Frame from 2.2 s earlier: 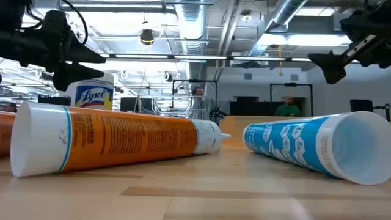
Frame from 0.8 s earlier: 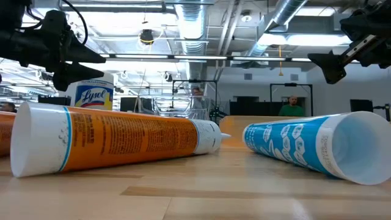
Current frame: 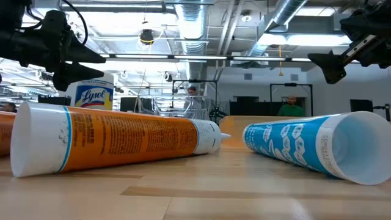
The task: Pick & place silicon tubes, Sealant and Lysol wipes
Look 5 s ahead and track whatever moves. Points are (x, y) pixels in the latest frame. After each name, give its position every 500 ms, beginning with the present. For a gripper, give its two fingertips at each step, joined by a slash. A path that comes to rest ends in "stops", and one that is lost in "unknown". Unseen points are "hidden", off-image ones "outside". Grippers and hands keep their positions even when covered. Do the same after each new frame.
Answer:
robot's right gripper: (339, 26)/(308, 58) (335, 28)/(306, 59) (337, 12)/(305, 43) outside/(307, 10) outside/(289, 12) outside/(277, 29) outside/(275, 36) outside/(296, 19) (350, 46)/(348, 64) (367, 81)/(355, 86) (379, 73)/(374, 83)

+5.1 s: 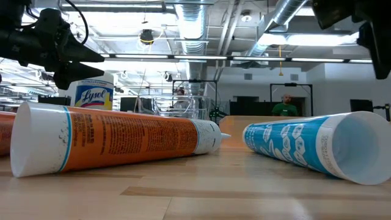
orange sealant tube with white nozzle: hidden hidden hidden hidden hidden hidden hidden hidden (357, 100) (344, 81) (319, 61)
blue and white silicone tube: (320, 147) (320, 147) (320, 147) (320, 147) (320, 147) (320, 147) (320, 147) (322, 147) (323, 147) (327, 146) (332, 145)
robot's right gripper: (386, 69)/(384, 80) outside outside outside outside outside outside outside outside outside (298, 73)/(312, 77)

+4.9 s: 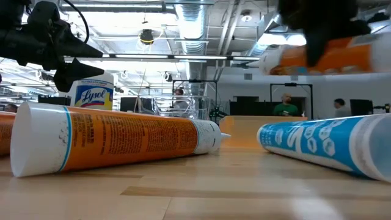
orange sealant tube with white nozzle: (325, 56) (293, 78) (276, 86) (273, 102) (274, 118) (277, 121) (280, 125) (282, 129) stops
blue and white silicone tube: (331, 145) (337, 144) (340, 143) (343, 142) (345, 142) (348, 142) (351, 142) (354, 141) (355, 141) (353, 142) (351, 142)
robot's right gripper: (309, 69)/(322, 74) (277, 85)/(292, 87) (263, 90)/(276, 91) (262, 107)/(275, 106) (263, 125)/(276, 123) (268, 124)/(282, 121) (267, 124)/(282, 121) (267, 126)/(282, 122) (264, 109)/(278, 105) (251, 78)/(263, 77) (264, 36)/(274, 41)

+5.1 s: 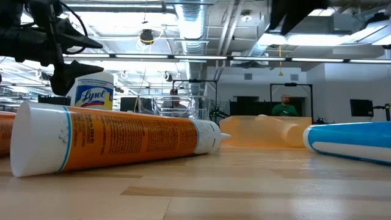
orange sealant tube with white nozzle: (9, 134) (9, 134) (9, 134) (9, 134) (9, 134) (9, 134) (9, 134) (9, 133) (9, 133) (18, 108) hidden
robot's left gripper: (104, 67)/(102, 46) (105, 21)/outside (98, 52)/(102, 29) (50, 59)/(68, 42) (10, 81)/(34, 70) outside/(28, 97) (9, 108)/(56, 98) outside/(40, 128) outside/(20, 166) outside (56, 28)/(82, 19)
robot's right gripper: (272, 31)/(282, 36) (304, 13)/(307, 17) (314, 29)/(316, 33) (314, 29)/(316, 33) (314, 30)/(316, 33) (314, 29)/(315, 32) (314, 28)/(315, 32) (312, 26)/(314, 30) (312, 24)/(313, 28) (311, 24)/(313, 27) (307, 20)/(308, 24)

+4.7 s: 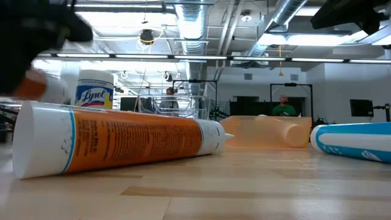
orange sealant tube with white nozzle: (27, 84) hidden hidden (207, 3) (217, 2) (223, 2) (224, 2) (220, 5) (217, 9) (226, 23) (243, 49)
orange sealant tube with white nozzle: (117, 139) (113, 139) stops
robot's left gripper: outside (117, 7)/outside outside outside outside outside outside outside outside outside (180, 32)/(195, 23)
robot's right gripper: (311, 24)/(313, 27) (298, 6)/(299, 10) outside outside outside outside outside outside outside outside (238, 31)/(244, 41)

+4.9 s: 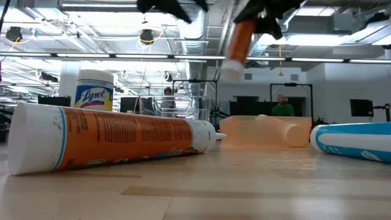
orange sealant tube with white nozzle: (282, 131) (282, 131) (286, 131) (289, 131) stops
orange sealant tube with white nozzle: (240, 44) (255, 68) (260, 98) (266, 112) (270, 117) (274, 122) (278, 129) stops
translucent orange plastic bin: (266, 132) (266, 132) (268, 132) (272, 132) (275, 132) stops
robot's left gripper: (191, 23)/(206, 12) (141, 47)/(155, 44) (129, 41)/(145, 36) (129, 41)/(145, 36) (131, 39)/(146, 36) (129, 38)/(144, 34) (128, 38)/(142, 33) (129, 37)/(143, 33) (145, 33)/(159, 21) (157, 40)/(175, 22) (146, 55)/(164, 33)
robot's right gripper: (234, 22)/(239, 33) (241, 56)/(248, 63) (241, 93)/(250, 96) (246, 105)/(256, 107) (253, 114)/(264, 115) (254, 116)/(266, 117) (255, 116)/(268, 117) (258, 104)/(271, 105) (258, 26)/(263, 35) outside outside

